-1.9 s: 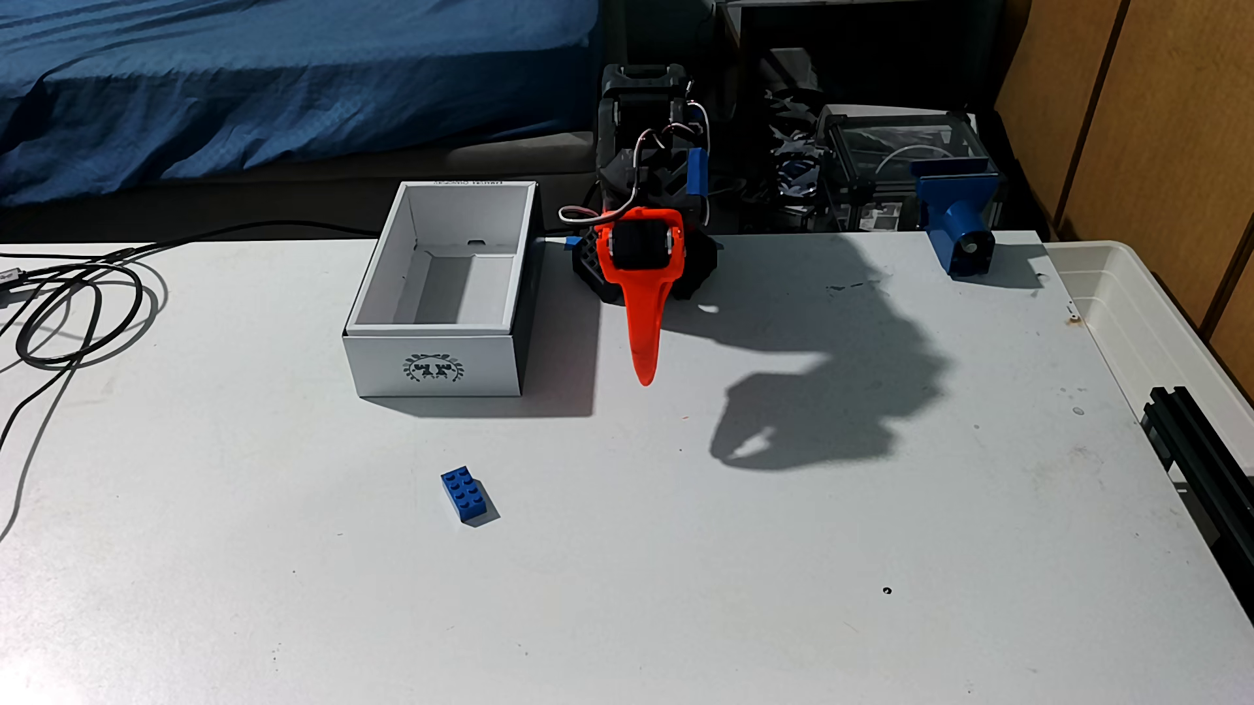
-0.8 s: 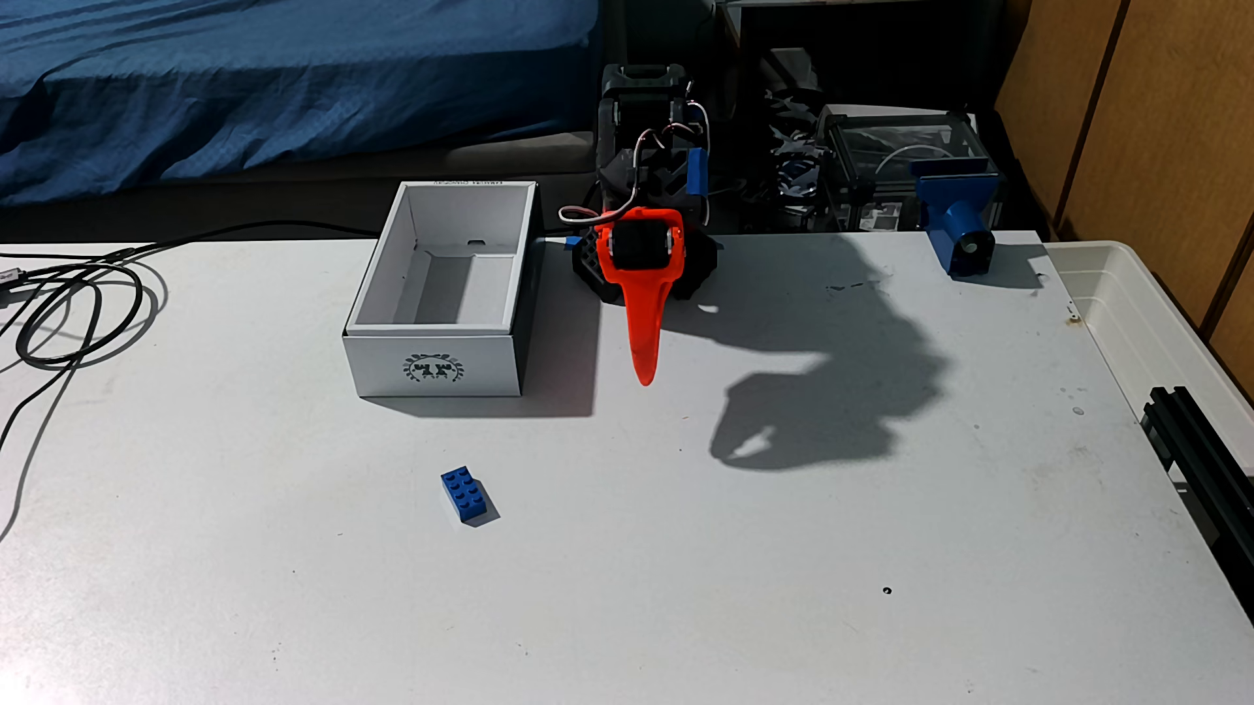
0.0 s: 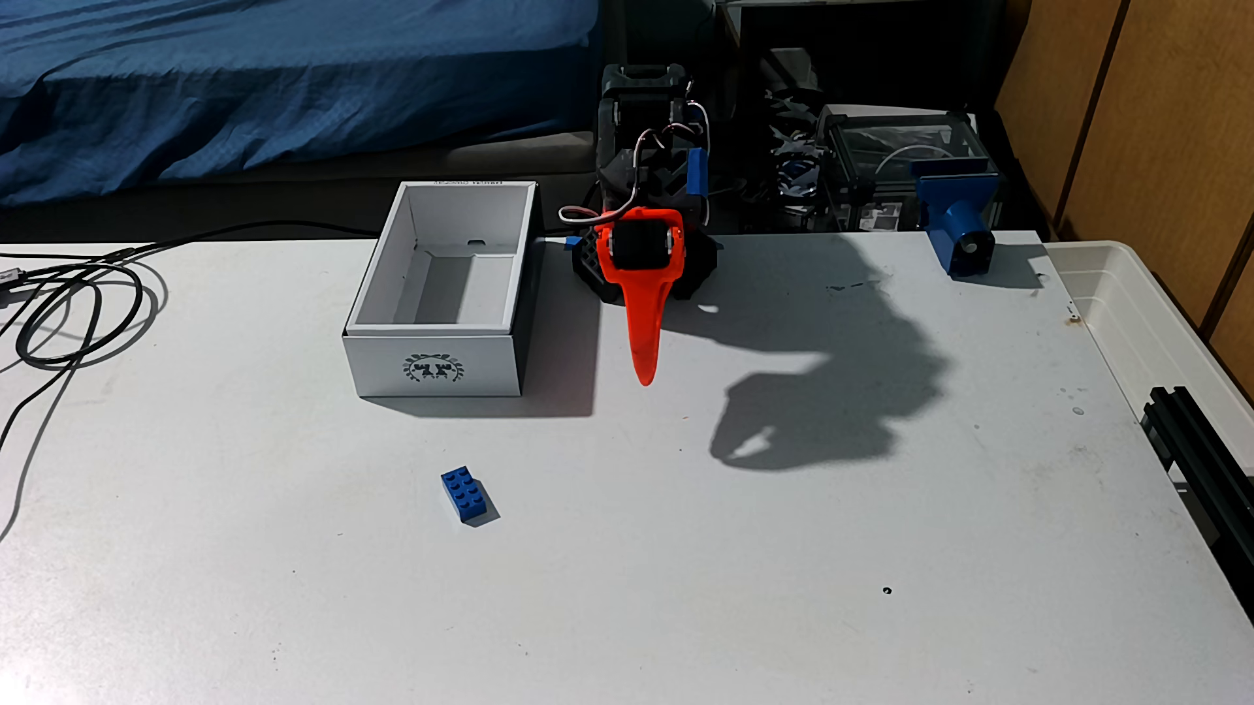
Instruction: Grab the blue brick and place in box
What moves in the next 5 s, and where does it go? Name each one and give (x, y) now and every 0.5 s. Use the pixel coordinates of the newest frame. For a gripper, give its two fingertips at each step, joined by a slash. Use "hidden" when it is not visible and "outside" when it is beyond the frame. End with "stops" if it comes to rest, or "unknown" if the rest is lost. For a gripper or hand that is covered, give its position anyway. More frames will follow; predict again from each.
gripper: (646, 385)/(646, 385) (646, 385)/(646, 385) (646, 385)/(646, 385) (646, 385)/(646, 385) (646, 385)/(646, 385) (646, 385)/(646, 385) (646, 385)/(646, 385) (557, 347)/(557, 347) (470, 263)/(470, 263) (399, 266)/(399, 266) (406, 340)/(406, 340)

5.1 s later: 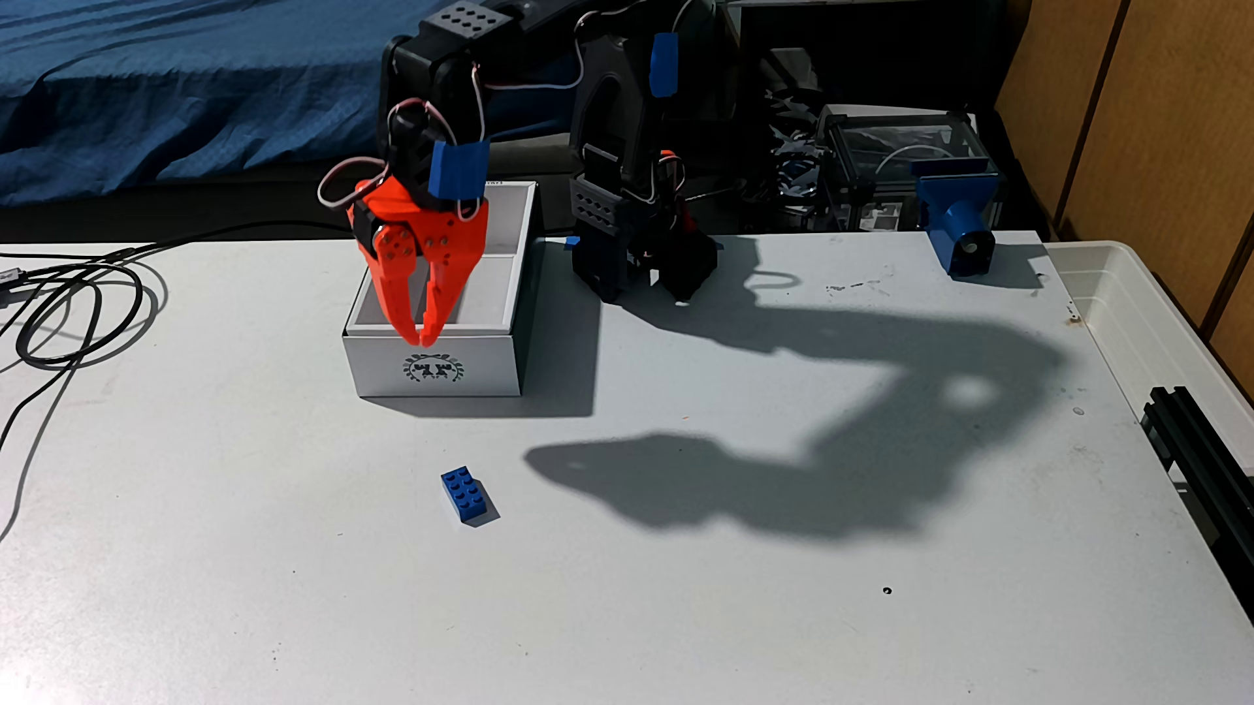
gripper: (414, 351)/(414, 351) (471, 419)/(471, 419) (489, 444)/(489, 444) (439, 440)/(438, 440) (440, 461)/(424, 466) (449, 482)/(420, 492) (463, 468)/(419, 485) (476, 474)/(432, 491) (488, 488)/(444, 507) stops

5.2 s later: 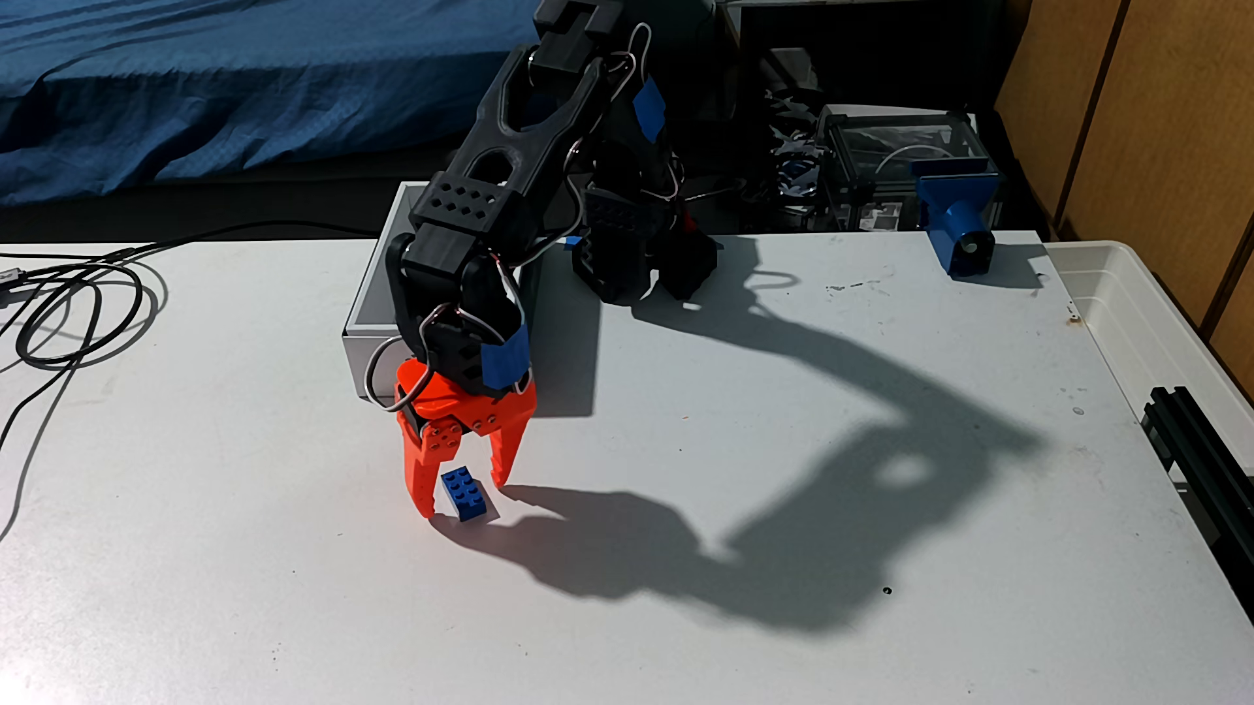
blue brick: (464, 493) (456, 469) (448, 445) (418, 386) (374, 305) (411, 271) (433, 262) (439, 281) (442, 307) (445, 327) (445, 327)
gripper: (491, 496)/(449, 515) (491, 495)/(467, 506) (479, 480)/(468, 485) (398, 377)/(385, 381) (385, 312)/(373, 315) (427, 272)/(416, 277) (432, 261)/(423, 265) (441, 267)/(426, 275) (425, 255)/(397, 266) (448, 283)/(444, 284) (567, 317)/(567, 317)

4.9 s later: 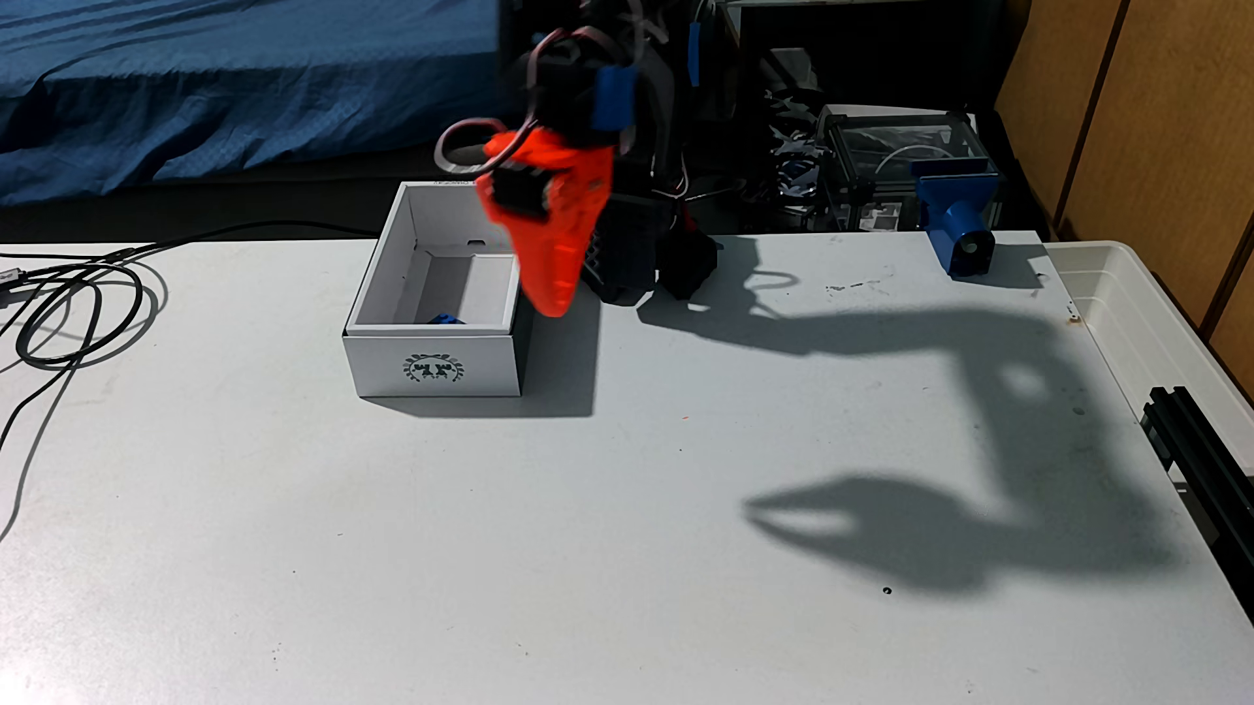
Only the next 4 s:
gripper: (552, 321)/(552, 321) (612, 326)/(612, 326) (615, 357)/(615, 357) (613, 383)/(613, 383) (619, 382)/(619, 381) (651, 385)/(651, 385) stops

